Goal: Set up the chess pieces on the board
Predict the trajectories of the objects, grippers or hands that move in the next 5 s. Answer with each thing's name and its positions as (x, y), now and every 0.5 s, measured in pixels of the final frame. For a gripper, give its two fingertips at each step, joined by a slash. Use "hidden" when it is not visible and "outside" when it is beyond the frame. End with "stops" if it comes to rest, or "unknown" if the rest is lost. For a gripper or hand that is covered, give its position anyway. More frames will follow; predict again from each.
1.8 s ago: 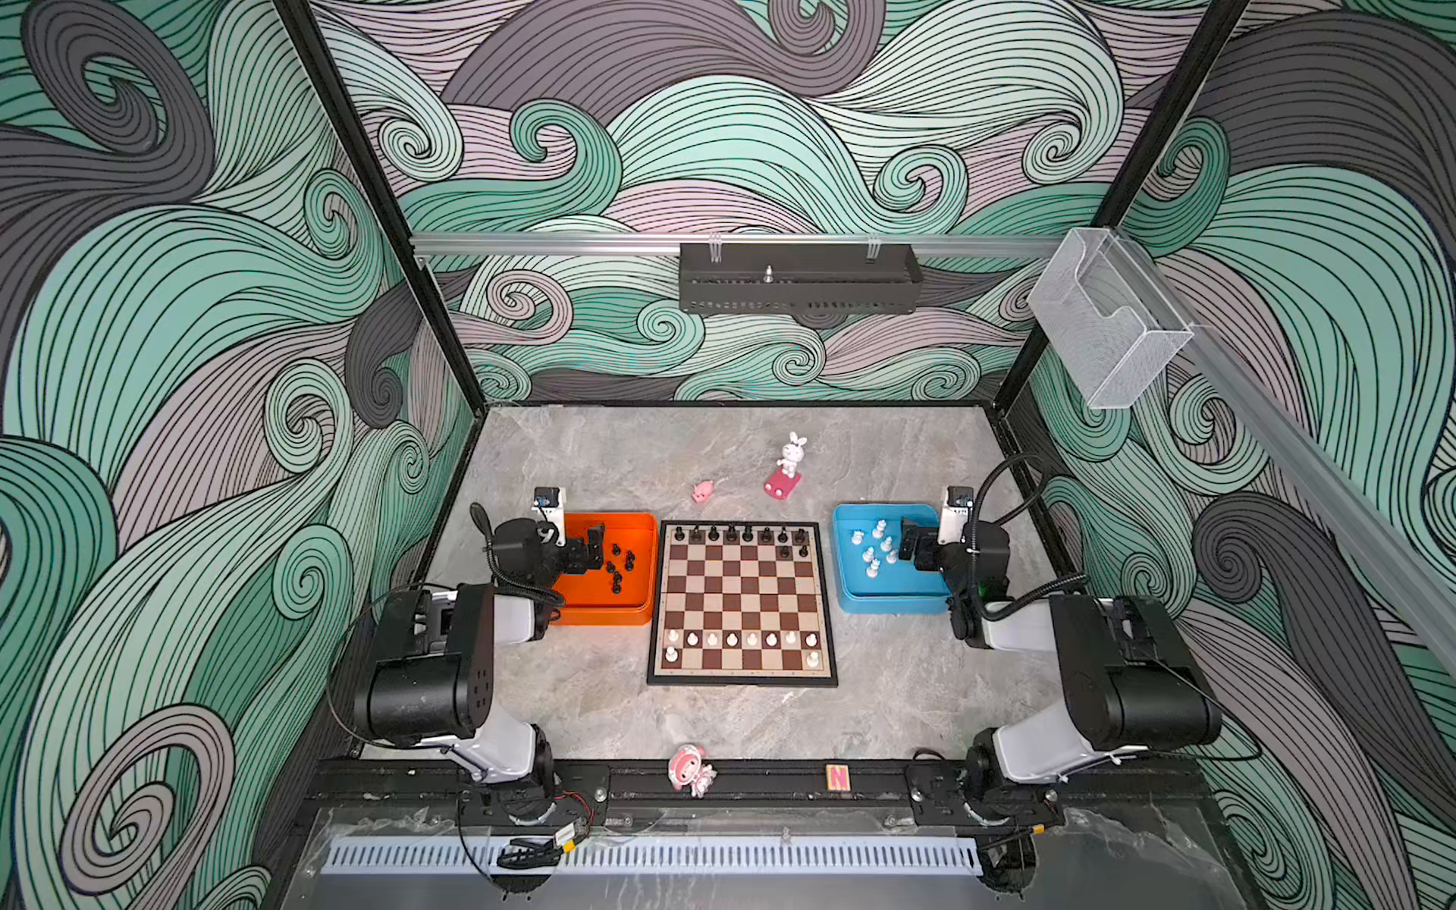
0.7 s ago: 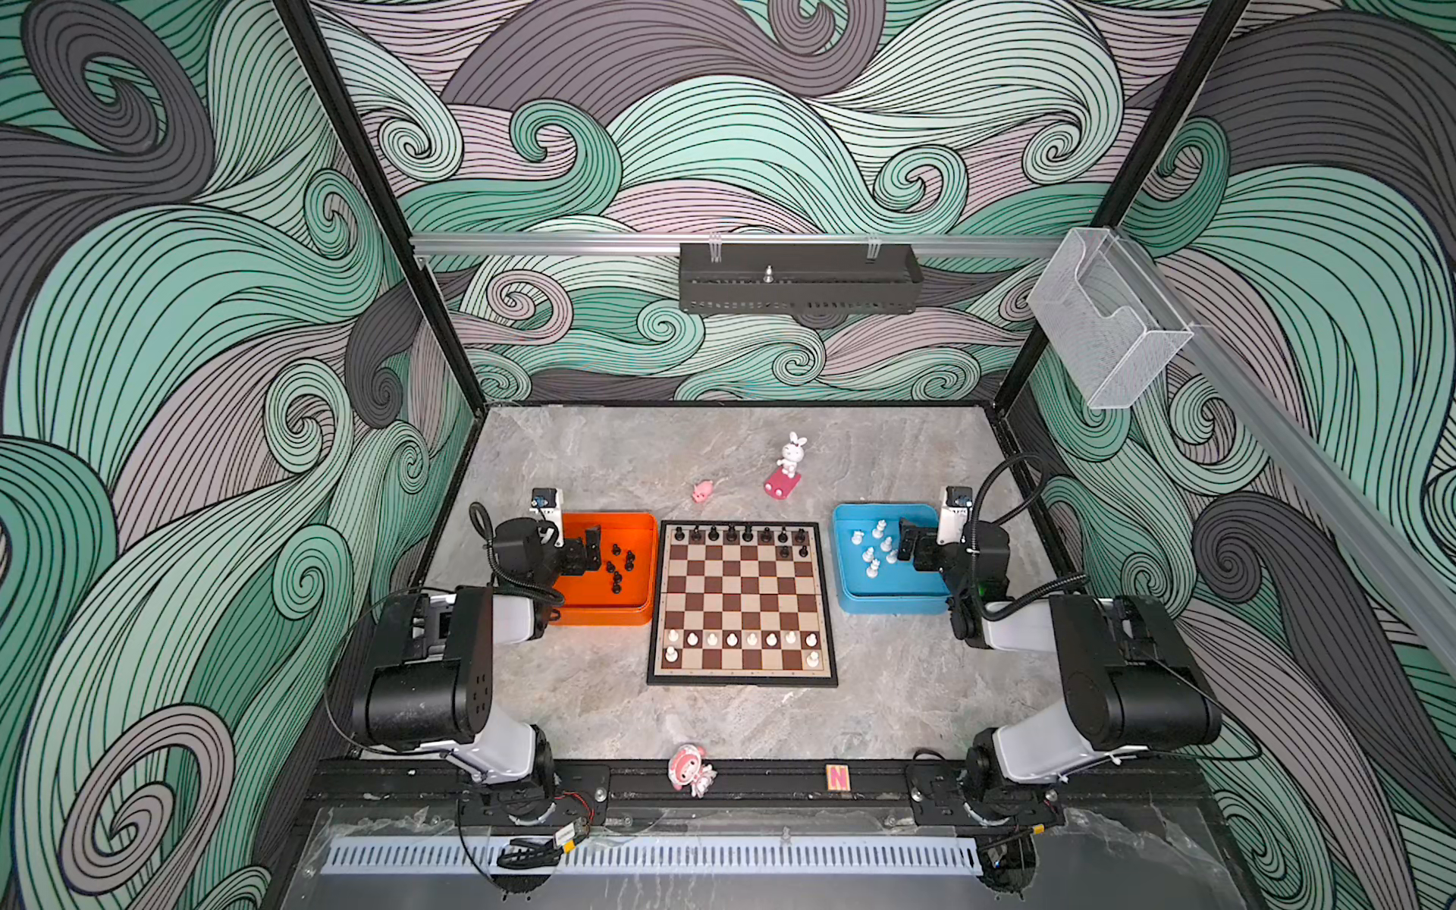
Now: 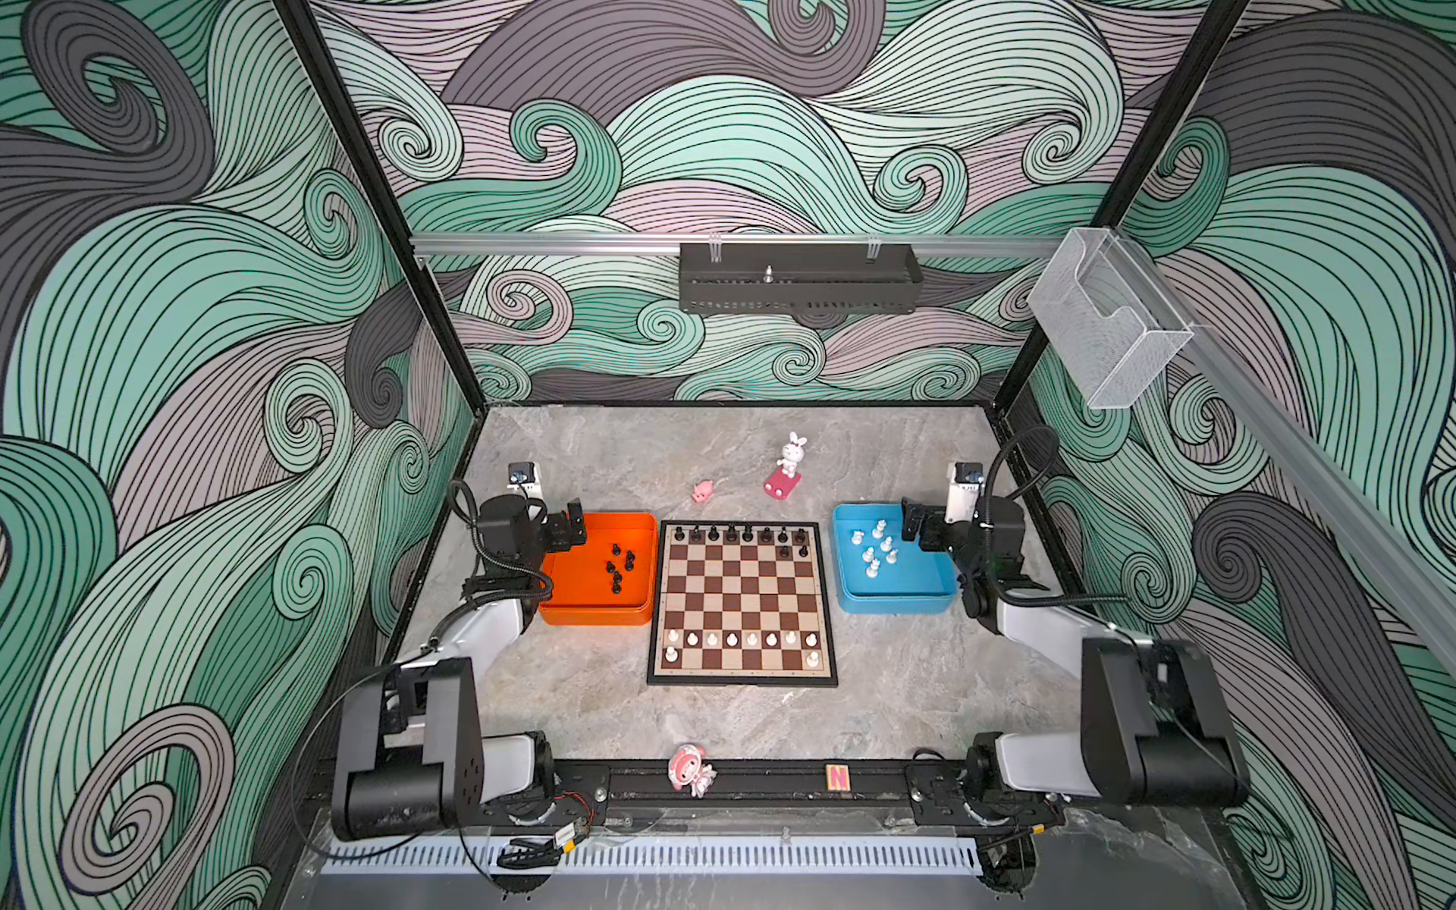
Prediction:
robot's left gripper: (522, 506)/(577, 501) (504, 442)/(565, 439) (560, 439)/(611, 433) (621, 468)/(668, 463) (638, 472)/(683, 468) stops
robot's right gripper: (903, 501)/(957, 501) (912, 443)/(962, 455) (894, 456)/(935, 475) (880, 510)/(915, 519) (884, 512)/(912, 518) (872, 514)/(899, 519) (874, 516)/(897, 521) (871, 523)/(890, 527) (873, 524)/(885, 526) (876, 525)/(883, 527) (877, 506)/(884, 507)

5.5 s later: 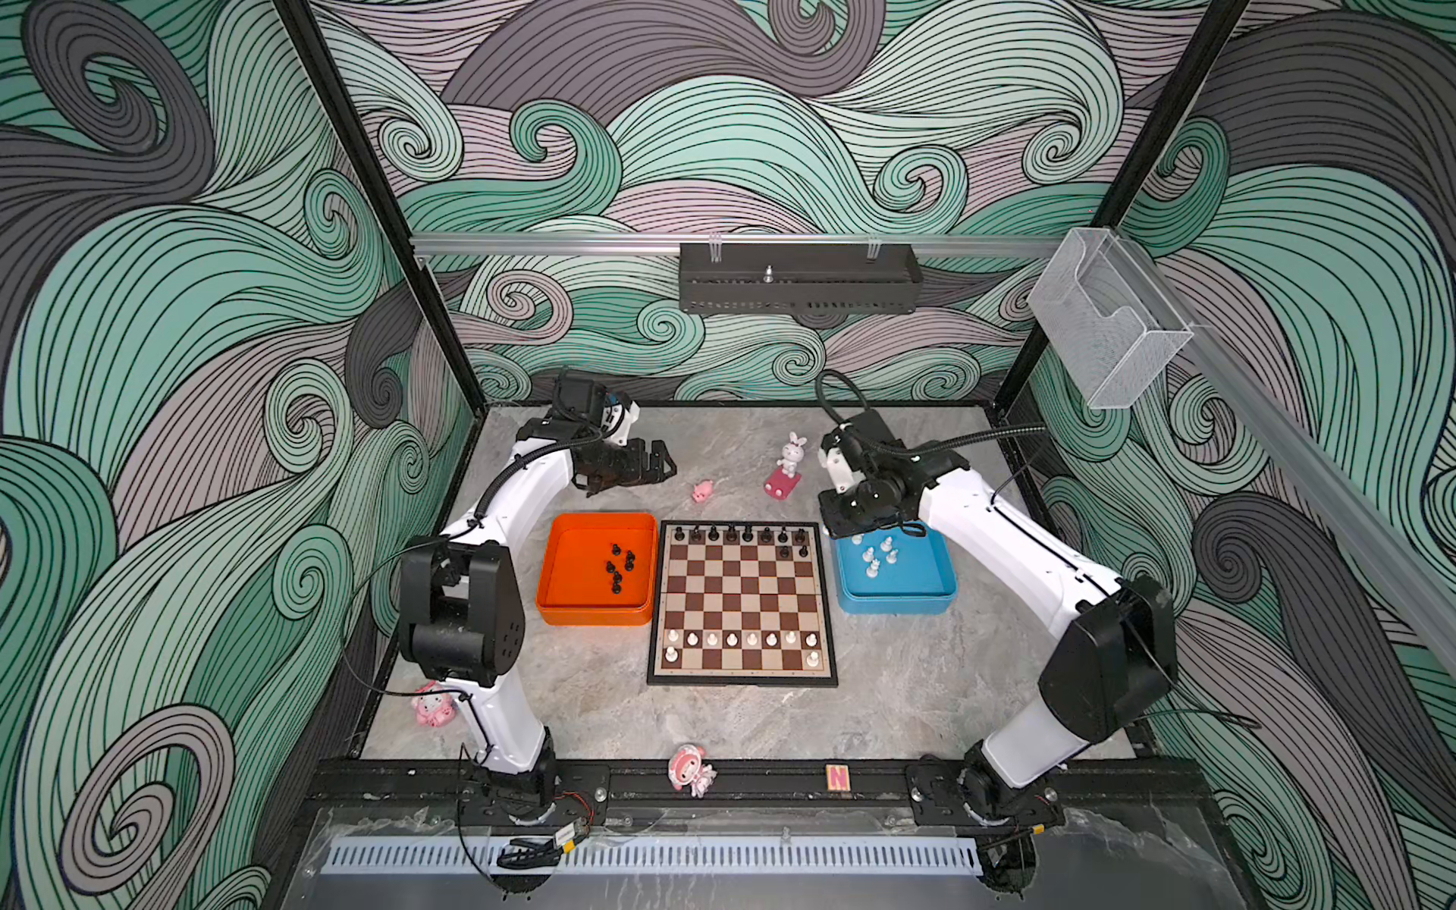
robot's right gripper: (827, 524)/(834, 523) (760, 617)/(766, 613) (749, 636)/(755, 633) (751, 646)/(756, 643) stops

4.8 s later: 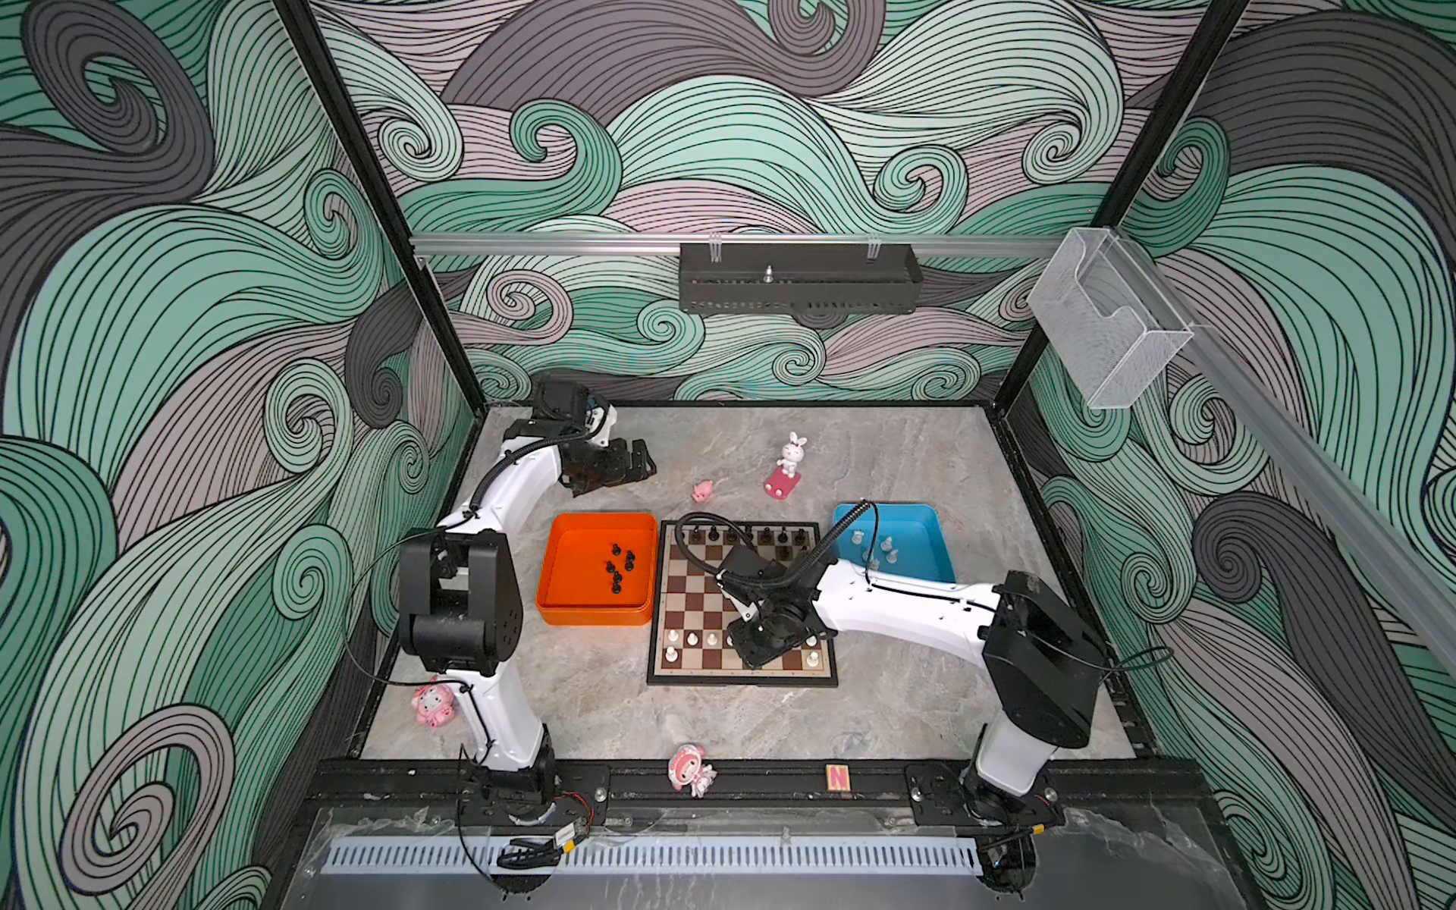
robot's left gripper: (611, 480)/(656, 470) (611, 480)/(656, 470) (611, 480)/(656, 470) (611, 481)/(656, 470) (611, 481)/(656, 470) (609, 483)/(655, 474) (661, 485)/(710, 491) (697, 496)/(744, 508) stops
robot's right gripper: (747, 654)/(754, 650) (750, 654)/(757, 650) (749, 654)/(756, 651) (747, 658)/(760, 651) (738, 646)/(770, 631) (790, 528)/(847, 523) (869, 507)/(918, 516) (885, 537)/(913, 545) (864, 555)/(888, 558) (866, 565)/(886, 567) (867, 567)/(883, 569)

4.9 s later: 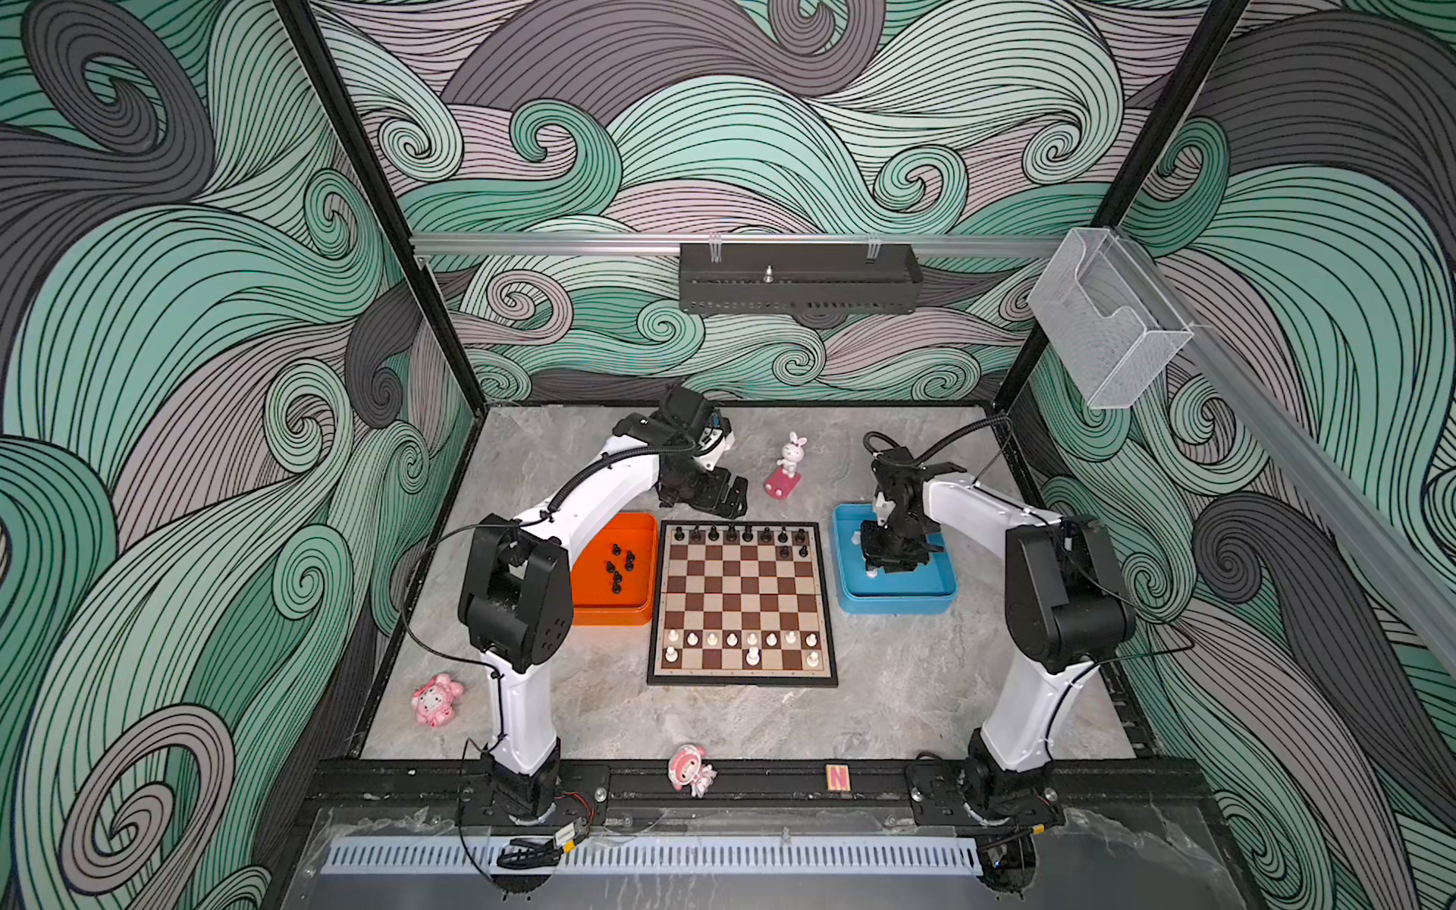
robot's left gripper: (699, 498)/(745, 511) (699, 499)/(745, 511) (699, 499)/(745, 511) (691, 497)/(737, 508) (609, 478)/(656, 469) (596, 476)/(638, 459) stops
robot's right gripper: (867, 567)/(884, 569) (867, 564)/(880, 565) (867, 567)/(876, 568) (865, 548)/(872, 548) (776, 570)/(783, 567) (723, 633)/(728, 629) (727, 650)/(733, 645) stops

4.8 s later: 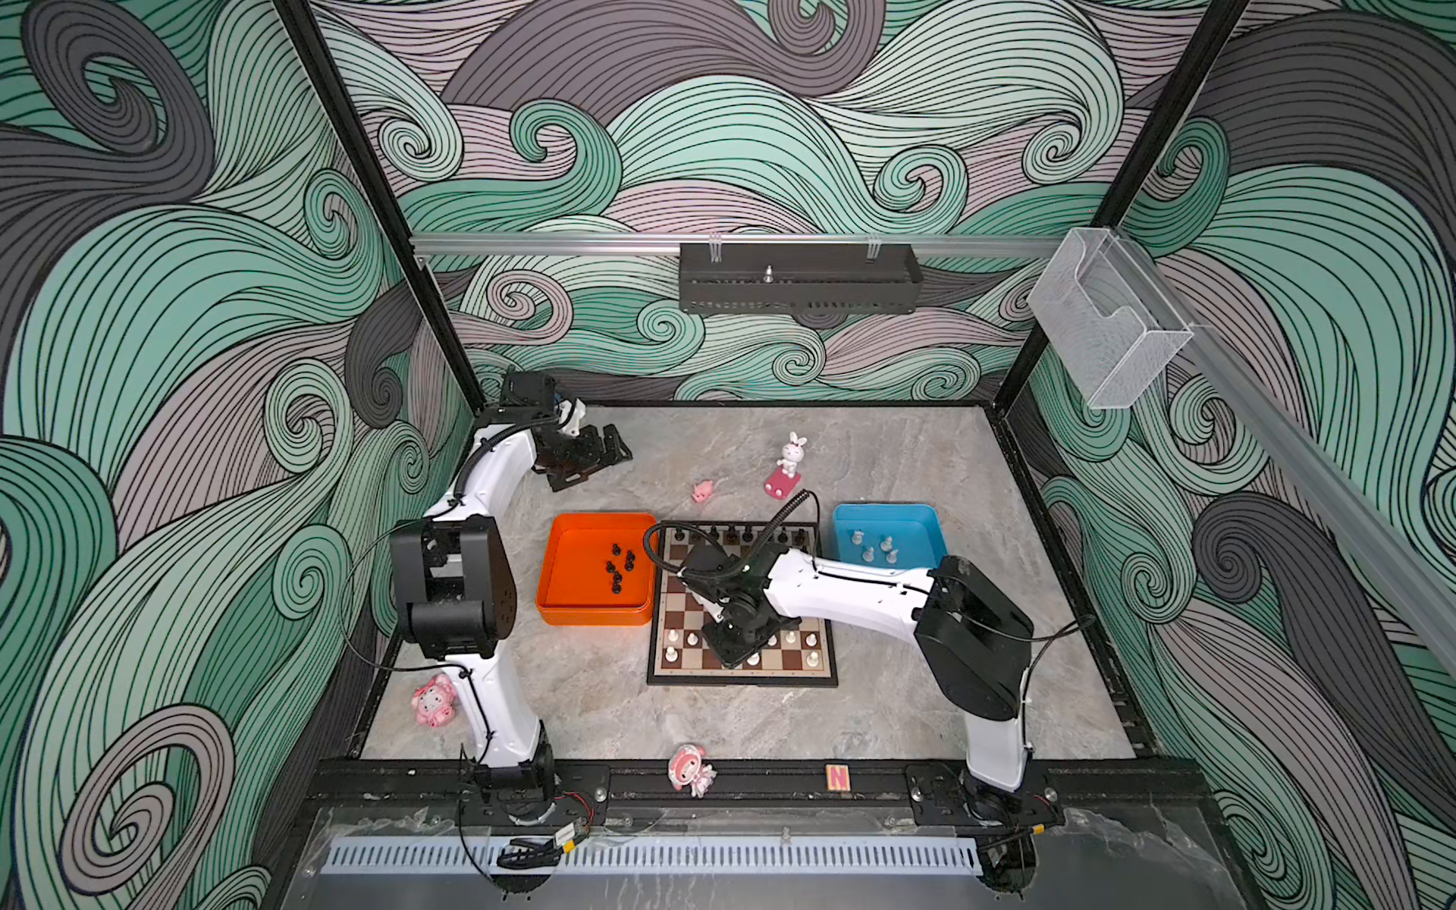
robot's left gripper: (589, 475)/(630, 455) (589, 476)/(631, 456) (589, 476)/(631, 456) (589, 476)/(631, 456) (589, 476)/(631, 456) (589, 476)/(630, 456) (574, 496)/(619, 475) (577, 543)/(612, 533) (596, 559)/(618, 553) (601, 565)/(619, 561) (607, 566)/(616, 564)
robot's right gripper: (730, 657)/(736, 652) (729, 657)/(736, 652) (728, 657)/(736, 652) (727, 659)/(736, 652) (722, 655)/(733, 647) (721, 637)/(734, 629) (752, 514)/(808, 503) (838, 490)/(892, 494) (842, 503)/(894, 507) stops

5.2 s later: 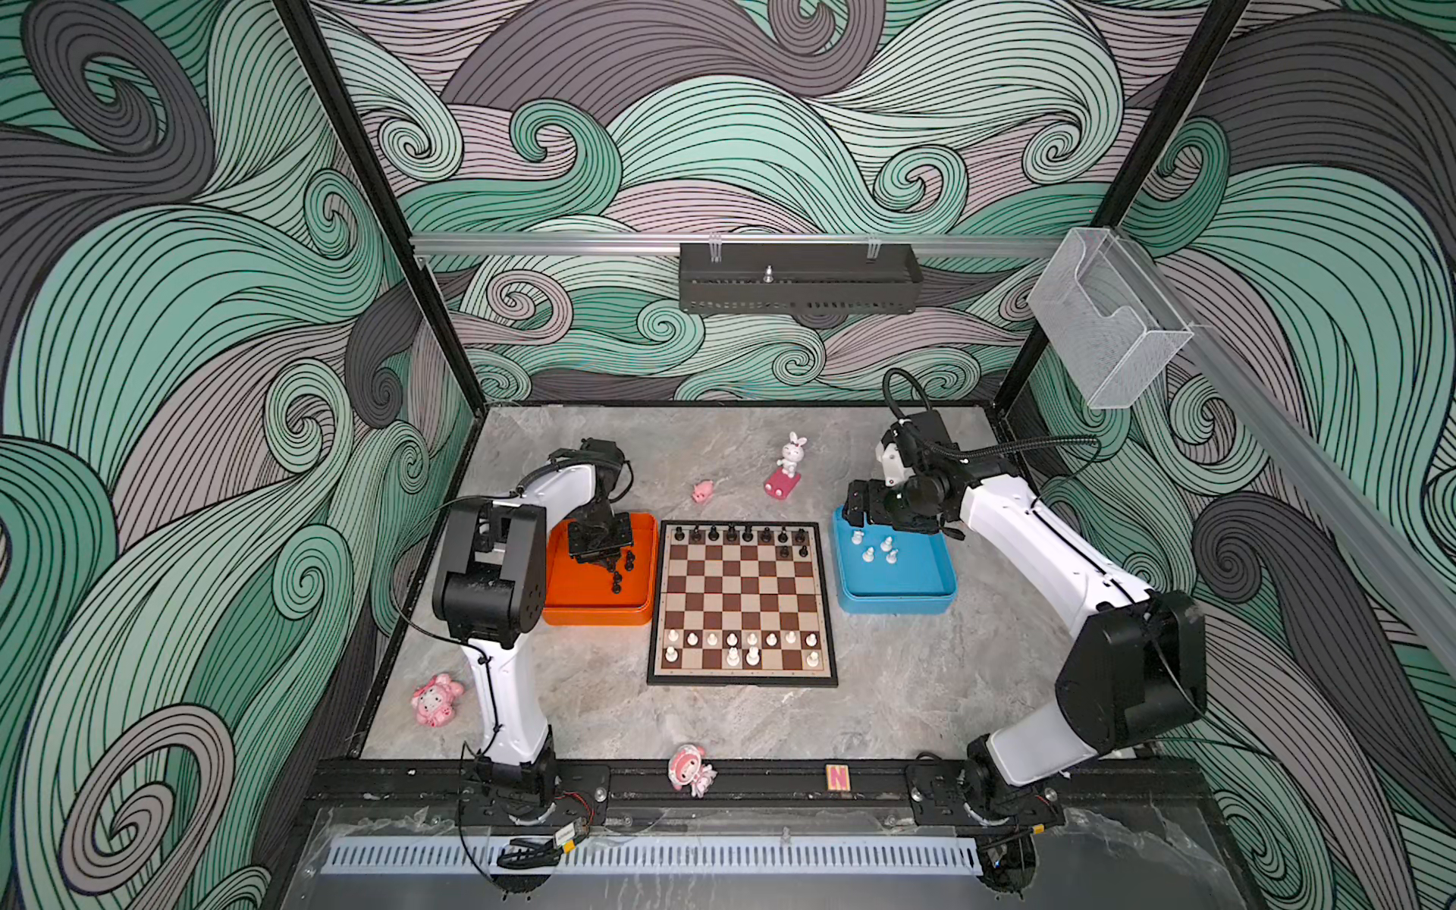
black chess pawn: (610, 566) (616, 553) (643, 521) (669, 532) (679, 542) stops
robot's left gripper: (608, 566)/(614, 565) (604, 561)/(607, 561) (632, 520)/(634, 520) (682, 535)/(684, 535) (680, 544)/(682, 544) stops

